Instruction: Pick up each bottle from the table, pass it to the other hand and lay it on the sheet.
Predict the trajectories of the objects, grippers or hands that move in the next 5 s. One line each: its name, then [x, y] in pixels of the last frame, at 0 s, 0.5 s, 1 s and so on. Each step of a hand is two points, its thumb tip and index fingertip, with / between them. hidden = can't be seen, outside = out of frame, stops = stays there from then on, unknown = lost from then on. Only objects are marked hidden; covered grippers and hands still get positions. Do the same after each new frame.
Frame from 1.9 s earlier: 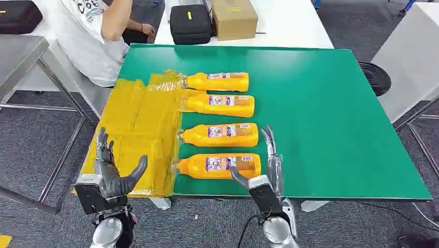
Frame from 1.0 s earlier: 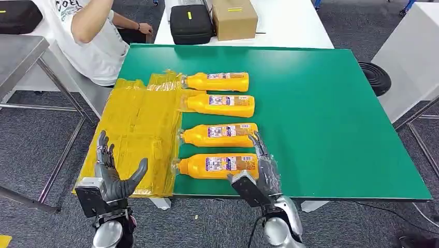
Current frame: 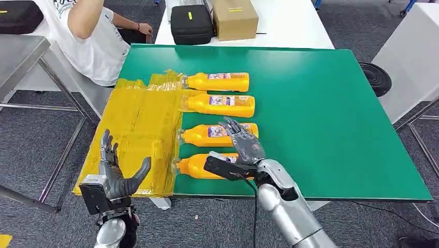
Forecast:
orange juice bottle: [218, 166] [218, 166] [218, 166] [218, 166] [218, 165] [218, 159] [219, 154] [219, 154] [189, 150] [185, 146] [185, 142]
left robot hand: [149, 158]/[108, 129] [145, 157]/[104, 131] [141, 158]/[100, 134] [139, 158]/[97, 134] [139, 159]/[96, 135] [138, 157]/[95, 133] [138, 156]/[96, 133] [139, 156]/[97, 134] [133, 153]/[92, 134] [127, 153]/[87, 138] [126, 155]/[92, 140]
right robot hand: [218, 160]/[220, 123] [215, 165]/[209, 130] [216, 167]/[210, 132] [221, 174]/[217, 138] [229, 178]/[226, 145] [233, 173]/[232, 139] [234, 169]/[233, 138] [235, 166]/[232, 139] [216, 165]/[209, 135] [209, 165]/[208, 134] [209, 163]/[209, 133]
human hand on the right: outside outside outside [158, 2]/[164, 4] [162, 9]/[168, 11] stops

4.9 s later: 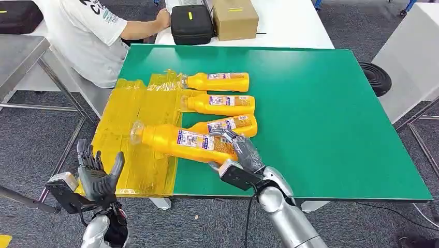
orange juice bottle: [187, 144] [181, 137] [169, 138] [161, 145] [159, 148] [159, 150] [159, 153] [156, 156] [156, 157] [155, 160] [156, 161]
left robot hand: [121, 152]/[83, 140] [145, 169]/[128, 142] [163, 177]/[153, 149] [160, 166]/[147, 145] [158, 160]/[146, 138] [162, 162]/[153, 135] [166, 164]/[160, 131] [170, 162]/[162, 129] [165, 159]/[157, 126] [158, 158]/[154, 136] [162, 159]/[155, 138]
right robot hand: [210, 164]/[210, 134] [204, 160]/[207, 129] [193, 163]/[196, 131] [186, 169]/[189, 137] [184, 172]/[186, 141] [184, 175]/[186, 144] [184, 178]/[185, 146] [182, 180]/[182, 150] [181, 184]/[181, 153] [180, 186]/[179, 157] [181, 186]/[178, 158]
human hand on the right: [163, 11]/[169, 13] [163, 11]/[169, 13] [163, 10]/[169, 12] [162, 11]/[168, 13] [162, 11]/[168, 13] [162, 10]/[168, 12] [162, 10]/[168, 12] [155, 8]/[160, 5] [155, 19]/[159, 19] stops

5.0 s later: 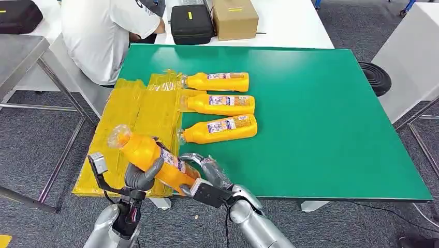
orange juice bottle: [156, 161] [145, 152] [110, 116] [114, 126] [118, 136] [128, 142] stops
left robot hand: [162, 159]/[155, 138] [157, 149]/[145, 130] [130, 123]/[102, 105] [129, 135]/[116, 115] [129, 147]/[131, 124] [136, 155]/[146, 131] [138, 157]/[149, 134] [137, 162]/[154, 131] [137, 164]/[155, 132] [135, 165]/[155, 133] [131, 162]/[152, 130]
right robot hand: [181, 186]/[178, 158] [189, 181]/[199, 136] [218, 176]/[215, 133] [220, 175]/[229, 131] [223, 174]/[242, 129] [223, 170]/[247, 125] [222, 169]/[246, 125] [223, 170]/[247, 125] stops

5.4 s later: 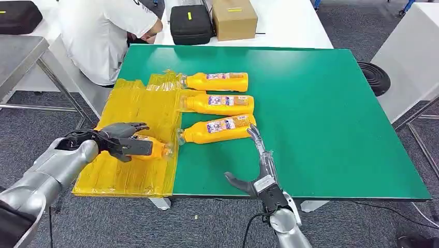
orange juice bottle: [129, 145] [123, 153] [123, 155] [125, 151] [125, 148] stops
left robot hand: [128, 160]/[149, 127] [105, 169]/[131, 136] [100, 164]/[130, 133] [139, 150]/[151, 109] [150, 156]/[145, 112] [156, 158]/[139, 112] [162, 154]/[129, 113] [164, 151]/[129, 111] [163, 151]/[128, 113] [163, 153]/[129, 116] [162, 155]/[129, 119]
right robot hand: [225, 173]/[248, 129] [227, 174]/[250, 130] [227, 173]/[250, 129] [224, 177]/[246, 132] [221, 175]/[237, 131] [225, 155]/[238, 112] [234, 125]/[236, 85] [227, 139]/[223, 102] [227, 145]/[224, 109] [235, 146]/[233, 111] [243, 147]/[241, 115]

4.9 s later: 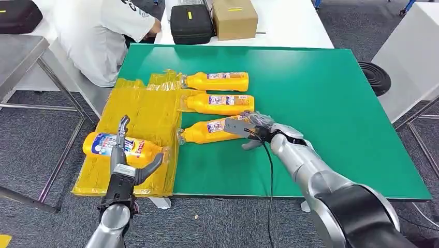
orange juice bottle: [219, 129] [220, 130] [223, 132] [221, 136] stops
right robot hand: [242, 147]/[240, 115] [246, 150]/[243, 119] [247, 153]/[245, 124] [246, 151]/[245, 124] [245, 151]/[244, 123] [244, 159]/[243, 130] [244, 162]/[243, 133] [244, 161]/[244, 132] [246, 162]/[244, 132] [245, 162]/[242, 132] [243, 161]/[241, 131]

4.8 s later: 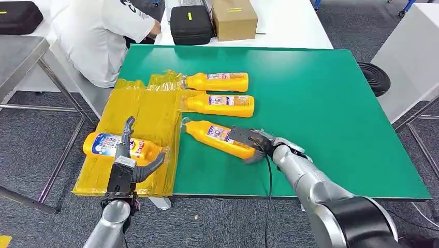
orange juice bottle: [126, 147] [126, 147] [126, 147] [127, 131] [128, 111] [129, 91] [133, 84] [138, 77] stops
orange juice bottle: [220, 138] [219, 138] [219, 138] [216, 132] [213, 124] [210, 117] [197, 115] [185, 114] [158, 131] [142, 145] [147, 153]
left robot hand: [163, 153]/[133, 119] [165, 152]/[134, 118] [166, 152]/[136, 118] [164, 151]/[133, 118] [161, 150]/[129, 118] [158, 149]/[125, 118] [155, 150]/[125, 117] [152, 151]/[124, 117] [158, 151]/[134, 116] [162, 154]/[143, 118] [155, 156]/[143, 120]
right robot hand: [244, 162]/[241, 132] [240, 160]/[239, 129] [236, 159]/[237, 127] [233, 154]/[236, 123] [230, 148]/[235, 119] [228, 142]/[235, 115] [216, 142]/[221, 113] [204, 143]/[207, 111] [184, 157]/[183, 124] [171, 169]/[167, 135] [172, 177]/[169, 146]
human hand on the right: [155, 22]/[159, 21] [153, 23]/[157, 21] [151, 23]/[155, 22] [138, 41]/[139, 43] [121, 62]/[119, 69] [104, 84]/[99, 95] [125, 51]/[125, 59] [146, 17]/[150, 23] outside outside [103, 2]/[100, 9]
human hand on the left: [154, 35]/[150, 38] [154, 36]/[150, 41] [154, 38]/[150, 43] [152, 35]/[150, 42] [151, 31]/[150, 41] [150, 27]/[150, 40] [150, 30]/[150, 41] [150, 33]/[149, 42] outside outside [135, 14]/[141, 21]

